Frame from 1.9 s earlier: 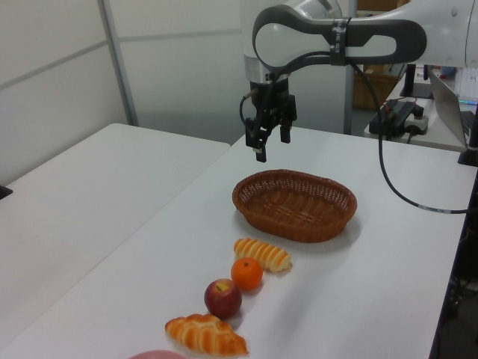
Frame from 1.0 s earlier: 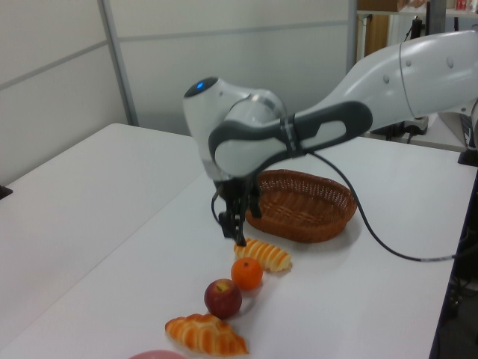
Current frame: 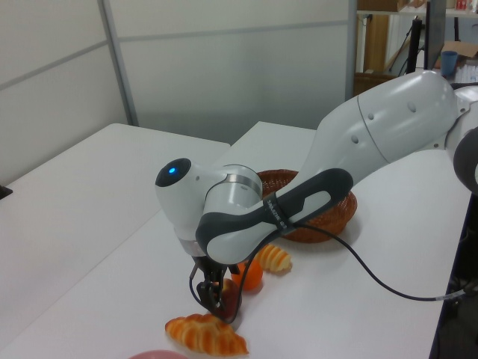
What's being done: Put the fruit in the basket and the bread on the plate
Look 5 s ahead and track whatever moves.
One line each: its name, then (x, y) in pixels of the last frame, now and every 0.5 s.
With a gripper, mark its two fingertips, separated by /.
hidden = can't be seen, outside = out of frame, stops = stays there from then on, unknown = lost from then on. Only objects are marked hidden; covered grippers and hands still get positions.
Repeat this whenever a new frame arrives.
red apple: (223, 298) (223, 296) (221, 239) (288, 168) (285, 197) (281, 201) (278, 203) stops
striped bread roll: (262, 255) (262, 255) (262, 255) (262, 255) (262, 255) (262, 255) (262, 255) (262, 255) (262, 255) (262, 255) (254, 235)
gripper: (235, 275)/(221, 308) (236, 283)/(223, 315) (236, 233)/(217, 260) (301, 163)/(283, 181) (298, 190)/(281, 208) (290, 187)/(272, 207) (277, 203)/(257, 224) (278, 239)/(261, 263) (280, 248)/(265, 268) (276, 257)/(271, 264) (270, 249)/(269, 251)

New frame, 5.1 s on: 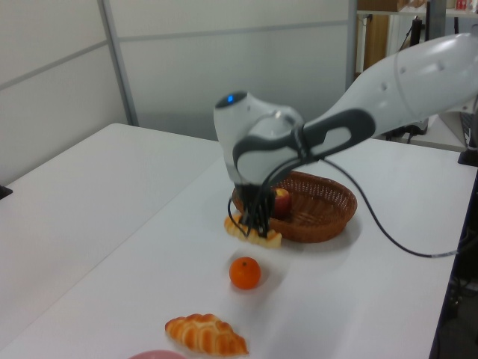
striped bread roll: (252, 231) (214, 248) (173, 334) (155, 358) hidden hidden hidden hidden hidden hidden hidden
orange: (245, 273) (245, 273) hidden (245, 273) (245, 273) (245, 273) (245, 273) (245, 273) (246, 272) (239, 251) (262, 213)
gripper: (266, 236)/(265, 238) (233, 246)/(232, 249) (193, 333)/(191, 337) outside outside (201, 314)/(186, 358) (232, 258)/(216, 292) (250, 247)/(238, 278) (253, 258)/(242, 288) (248, 250)/(236, 274) (272, 202)/(257, 222)

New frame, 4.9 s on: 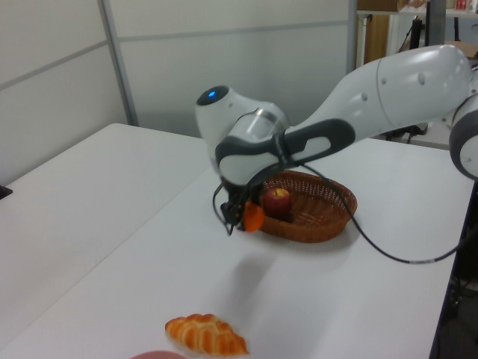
orange: (249, 216) (294, 206) (298, 215) (302, 219) (303, 220) (303, 220) hidden hidden hidden hidden (303, 220)
golden croissant: (206, 335) (206, 335) (206, 335) (206, 335) (206, 335) (206, 335) (206, 335) (207, 335) (199, 316) (181, 311) (157, 348)
gripper: (258, 208)/(243, 229) (302, 198)/(287, 216) (312, 199)/(294, 218) (280, 207)/(261, 228) (241, 262)/(228, 292) (224, 296)/(212, 329) (222, 327)/outside (225, 337)/(221, 353) (223, 328)/(221, 331) (200, 302)/(199, 306) (178, 351)/(178, 354)

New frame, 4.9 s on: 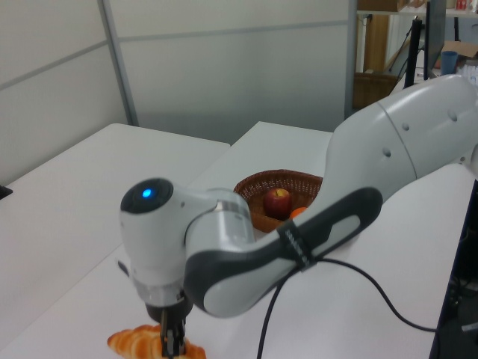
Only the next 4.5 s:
golden croissant: (156, 347) (160, 354) (163, 358) stops
gripper: (179, 347)/(179, 350) (181, 346)/outside (184, 295)/(171, 332) (244, 201)/(222, 229) (296, 149)/(268, 166) (289, 153)/(262, 171) (284, 151)/(257, 168) (285, 149)/(260, 166) stops

